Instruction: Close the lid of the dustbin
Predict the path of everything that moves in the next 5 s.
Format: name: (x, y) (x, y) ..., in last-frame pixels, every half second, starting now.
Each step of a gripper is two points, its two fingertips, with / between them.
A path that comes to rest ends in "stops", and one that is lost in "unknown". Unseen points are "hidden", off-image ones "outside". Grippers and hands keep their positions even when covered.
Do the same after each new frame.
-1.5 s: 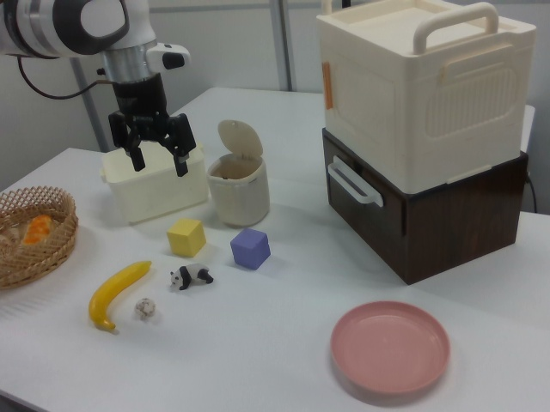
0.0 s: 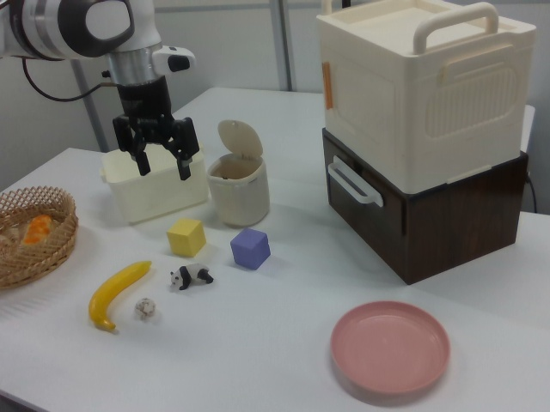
gripper: (186, 177)/(149, 173) (171, 182)/(167, 181) (169, 181)/(169, 181) (183, 171)/(183, 171) (206, 151)/(205, 151) (228, 133)/(228, 133) (242, 130)/(242, 130) (246, 112)/(246, 112) (250, 106)/(250, 106) (243, 116)/(243, 116) (240, 123)/(239, 123)

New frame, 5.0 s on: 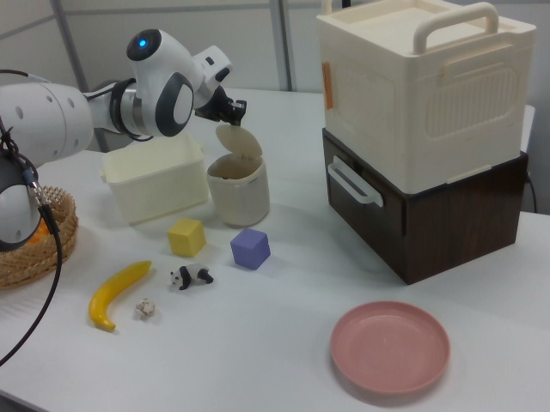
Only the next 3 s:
beige dustbin lid: (239, 142) (237, 156) (235, 165) stops
gripper: (240, 124)/(239, 124) (236, 152)/(235, 152) (235, 171)/(235, 171) (236, 168)/(235, 168) (218, 151)/(217, 151) (186, 158)/(186, 158) (171, 160)/(167, 160)

